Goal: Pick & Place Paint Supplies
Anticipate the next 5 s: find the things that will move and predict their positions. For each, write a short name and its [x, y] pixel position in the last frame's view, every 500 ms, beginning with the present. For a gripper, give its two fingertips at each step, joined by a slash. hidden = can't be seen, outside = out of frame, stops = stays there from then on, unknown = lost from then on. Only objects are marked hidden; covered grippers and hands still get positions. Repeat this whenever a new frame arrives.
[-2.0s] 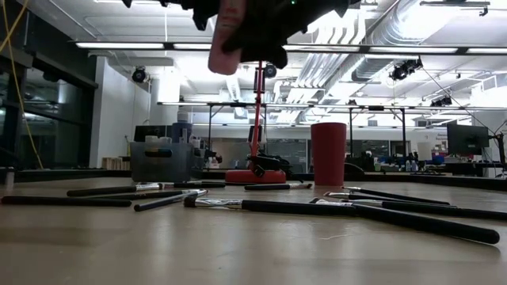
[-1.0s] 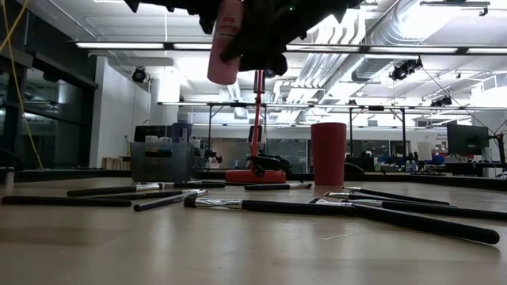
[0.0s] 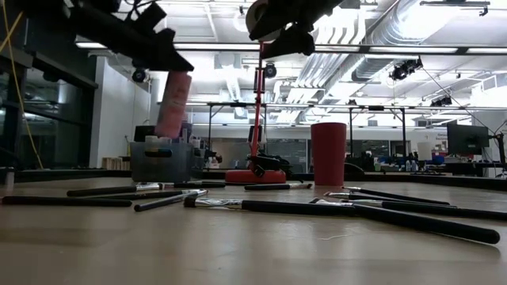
pink paint bottle: [173, 101] [162, 118] [155, 131] [155, 137] [155, 144] [152, 147] [147, 147] stops
robot's left gripper: [188, 67]/[192, 67] [174, 84]/[180, 84] [163, 104]/[168, 104] [163, 111]/[168, 112] [168, 114]/[173, 114] [162, 116]/[174, 117] [164, 102]/[177, 103] [167, 81]/[179, 79] [170, 83]/[180, 80] [171, 82]/[181, 79] [176, 81]/[183, 76]
robot's right gripper: [253, 38]/[263, 56] [253, 39]/[263, 56] [254, 42]/[264, 58] [254, 43]/[265, 58] [254, 44]/[266, 59] [255, 45]/[267, 59] [291, 44]/[305, 60] [412, 22]/[436, 41] outside outside outside

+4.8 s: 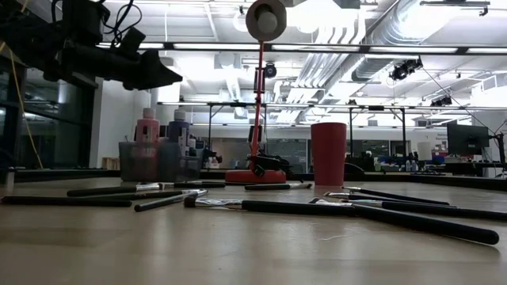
black paint bottle: hidden hidden hidden hidden hidden [489, 128] [476, 127] [439, 110] [355, 59] [298, 38] [279, 46]
robot's left gripper: [173, 82]/[182, 78] [178, 80]/[185, 73] [179, 80]/[185, 71] [179, 82]/[185, 73] [180, 82]/[185, 74] [180, 87]/[185, 78] [180, 86]/[185, 78] [180, 90]/[185, 79] [198, 33]/[198, 20] [227, 21]/[224, 6] [268, 22]/[264, 3]
robot's right gripper: outside outside outside outside outside [448, 147]/[482, 134] [435, 145]/[462, 135] [432, 121]/[447, 115] [346, 53]/[353, 60] [281, 46]/[288, 58] [269, 51]/[275, 63]

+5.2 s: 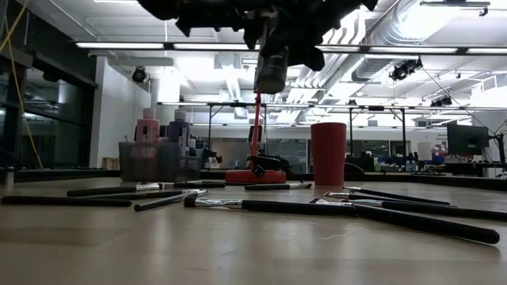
pink paint bottle: [147, 147] [147, 147] [147, 147] [147, 147] [147, 147] [147, 147] [147, 147] [147, 147] [142, 147] [135, 146] [134, 146]
black paint bottle: [274, 52] [271, 49] [271, 46] [273, 45] [261, 61] [237, 84] [210, 102] [183, 119] [166, 134] [157, 144] [156, 145]
robot's left gripper: [282, 19]/outside [283, 21]/outside [282, 15]/[279, 1] [282, 9]/outside [275, 26]/[274, 18] [247, 40]/[247, 36] [209, 61]/[212, 59] [190, 82]/[194, 81] [180, 99]/[184, 100] [171, 109]/[176, 110] [166, 111]/[172, 112]
robot's right gripper: [264, 54]/[270, 67] [260, 49]/[265, 61] [260, 44]/[266, 57] [261, 41]/[266, 54] [281, 31]/[287, 49] [307, 23]/[315, 39] [307, 26]/[316, 42] stops

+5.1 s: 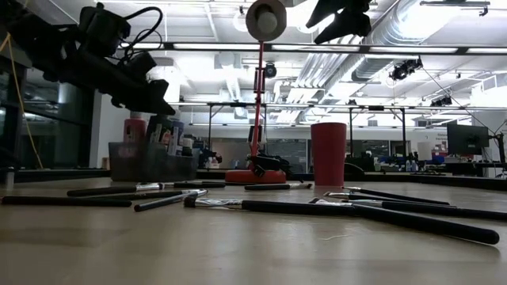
robot's left gripper: [168, 110]/[174, 111] [176, 108]/[182, 108] [174, 114]/[182, 113] [173, 107]/[181, 107] [175, 65]/[177, 63] [113, 30]/[98, 13] outside outside outside outside outside
robot's right gripper: [307, 28]/[316, 43] [307, 29]/[317, 43] [307, 30]/[316, 44] [308, 30]/[317, 44] [327, 35]/[335, 48] [341, 47]/[347, 62] [343, 45]/[346, 60] [349, 35]/[348, 53] stops

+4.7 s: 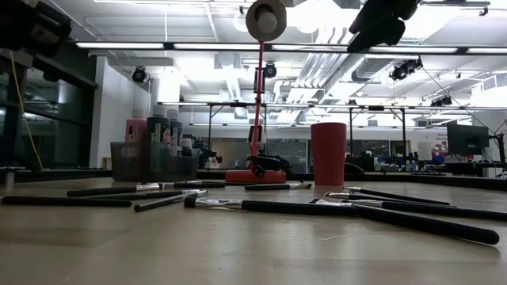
red paint bottle: hidden hidden hidden hidden hidden hidden [13, 67] [139, 75] [135, 85] [137, 103] [139, 118]
robot's left gripper: outside outside outside outside outside outside outside [145, 35]/[145, 31] [142, 53]/[145, 53] [151, 72]/[154, 73] [157, 87]/[160, 88]
robot's right gripper: [350, 33]/[349, 51] [350, 33]/[349, 51] [350, 33]/[349, 51] [350, 33]/[349, 51] [350, 33]/[349, 51] [350, 33]/[349, 51] [350, 33]/[349, 51] [347, 36]/[349, 52] [344, 38]/[348, 53] [341, 42]/[347, 56] [341, 42]/[347, 56]

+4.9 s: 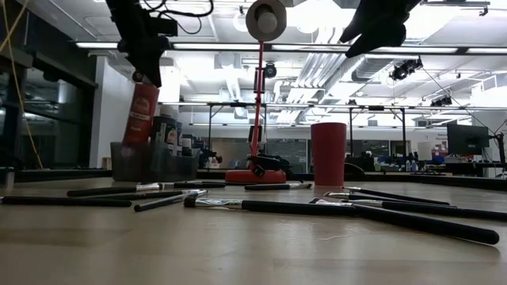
red paint bottle: [139, 117] [138, 124] [137, 130] [136, 133] [134, 134] [134, 135] [135, 136] [136, 137] [135, 139] [133, 141] [128, 143]
robot's left gripper: [154, 85]/[158, 86] [154, 99]/[159, 101] [144, 101]/[151, 104] [141, 101]/[148, 104] [135, 92]/[146, 98] [126, 81]/[137, 85] [134, 87]/[134, 87] [135, 105]/[135, 106] [154, 87]/[154, 87] [143, 104]/[143, 104] [133, 109]/[133, 109]

